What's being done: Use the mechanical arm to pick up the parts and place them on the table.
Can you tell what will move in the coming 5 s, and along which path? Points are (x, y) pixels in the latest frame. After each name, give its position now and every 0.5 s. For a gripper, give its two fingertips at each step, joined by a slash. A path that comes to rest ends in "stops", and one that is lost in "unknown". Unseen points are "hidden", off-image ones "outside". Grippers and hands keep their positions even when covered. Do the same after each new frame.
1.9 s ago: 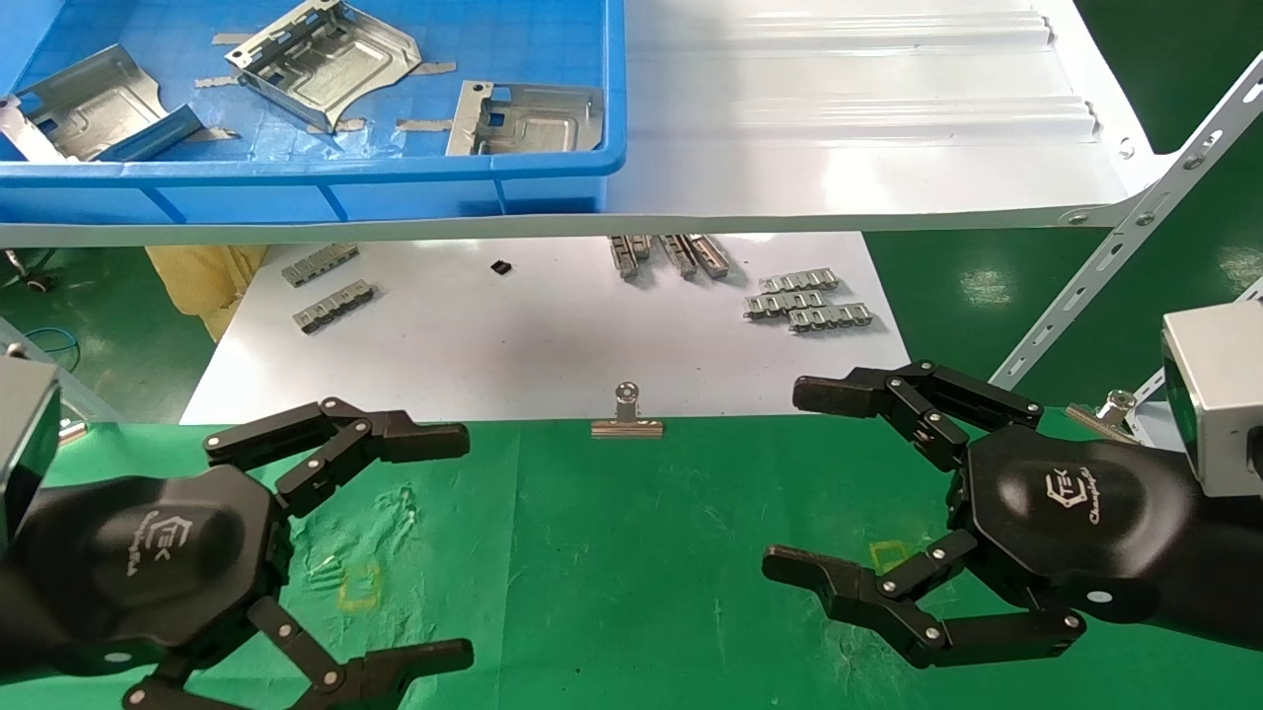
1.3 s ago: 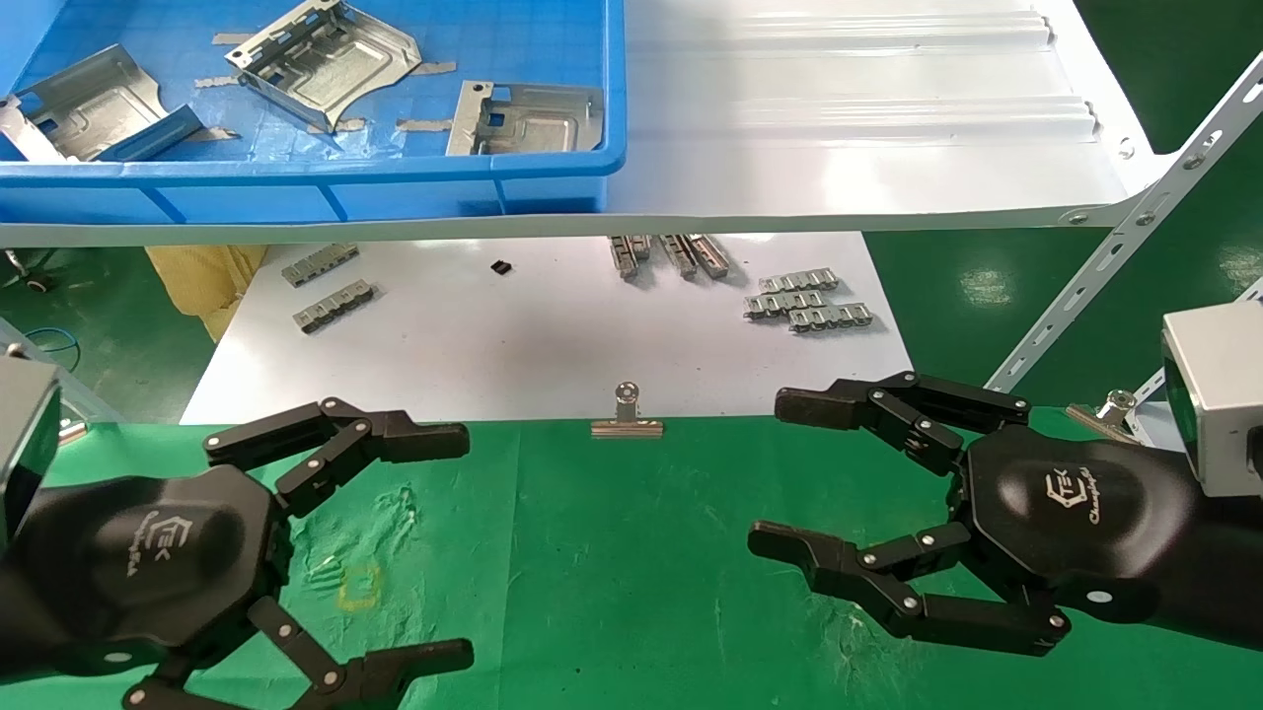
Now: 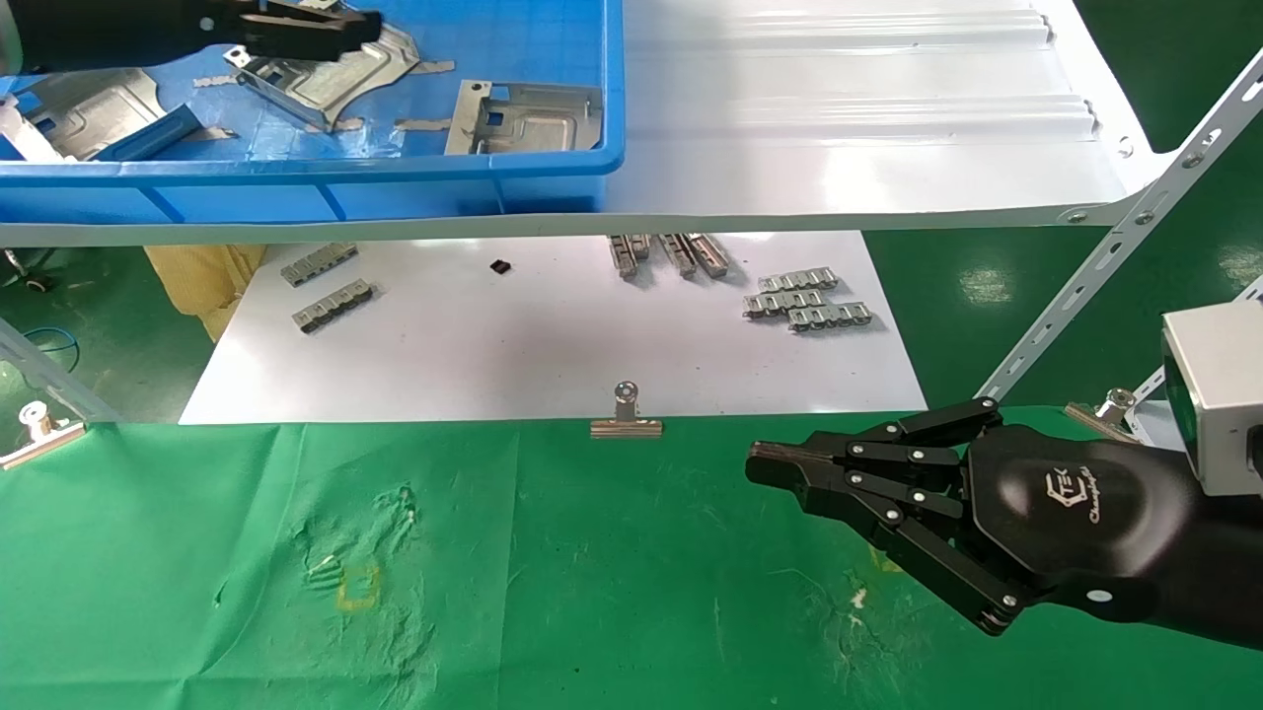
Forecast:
stamped metal bracket: (326, 63) (326, 63) (363, 78) (384, 87) (381, 87) (378, 87) (380, 87) (384, 87) (383, 65) (381, 38) (379, 11)
robot's left gripper: (380, 30)/outside (337, 67)/(268, 18) (353, 87)/(309, 50) (320, 16)/(301, 0) (314, 32)/(310, 28) (316, 49)/(304, 36) (321, 48)/(280, 12) (330, 65)/(266, 10) (338, 89)/(276, 36) (348, 108)/(310, 72) (326, 17)/(310, 1)
robot's right gripper: (750, 458)/(752, 449) (750, 465)/(753, 443) (752, 493)/(763, 419) (766, 535)/(785, 393) (775, 552)/(796, 384) stops

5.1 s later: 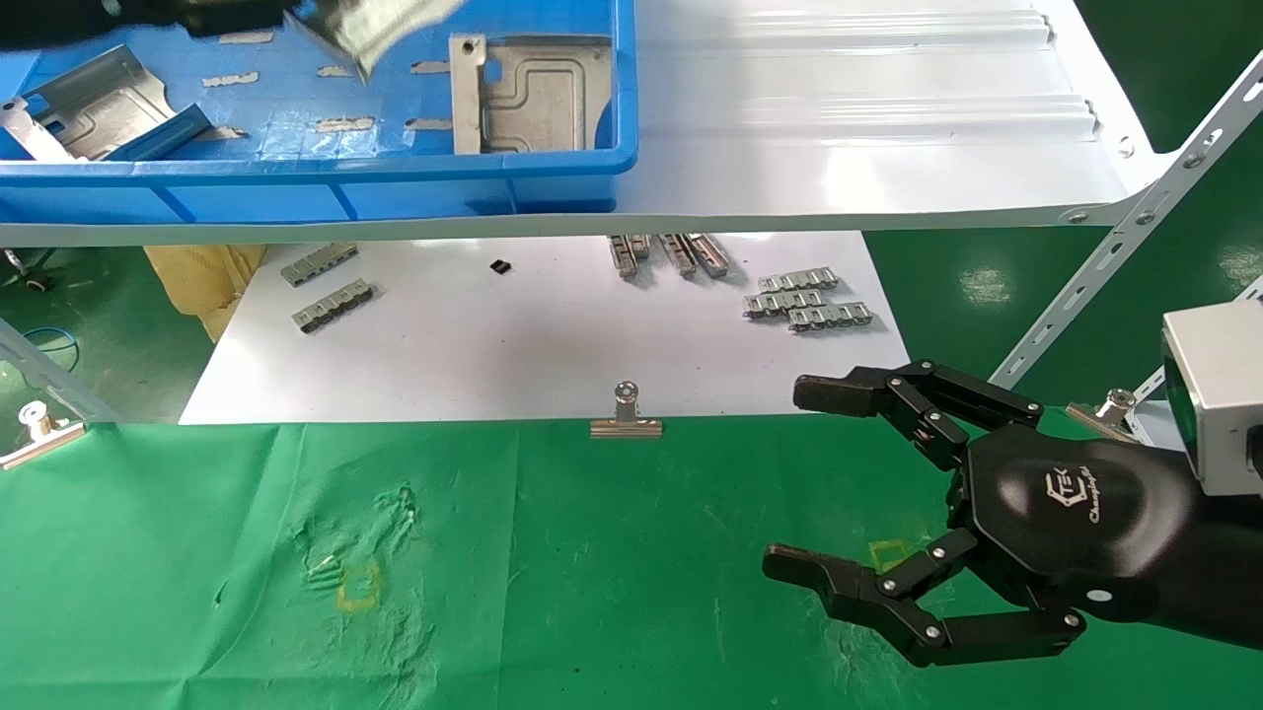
stamped metal bracket: (379, 6) (371, 1) (365, 166) (360, 373) (355, 580) stops
robot's left gripper: outside outside (343, 134)/(339, 116) (330, 419)/(331, 405) (330, 519)/(332, 506) (332, 519)/(336, 494) (339, 510)/(341, 451) (354, 523)/(354, 434) (406, 525)/(399, 423) (439, 534)/(428, 419) (451, 573)/(441, 433)

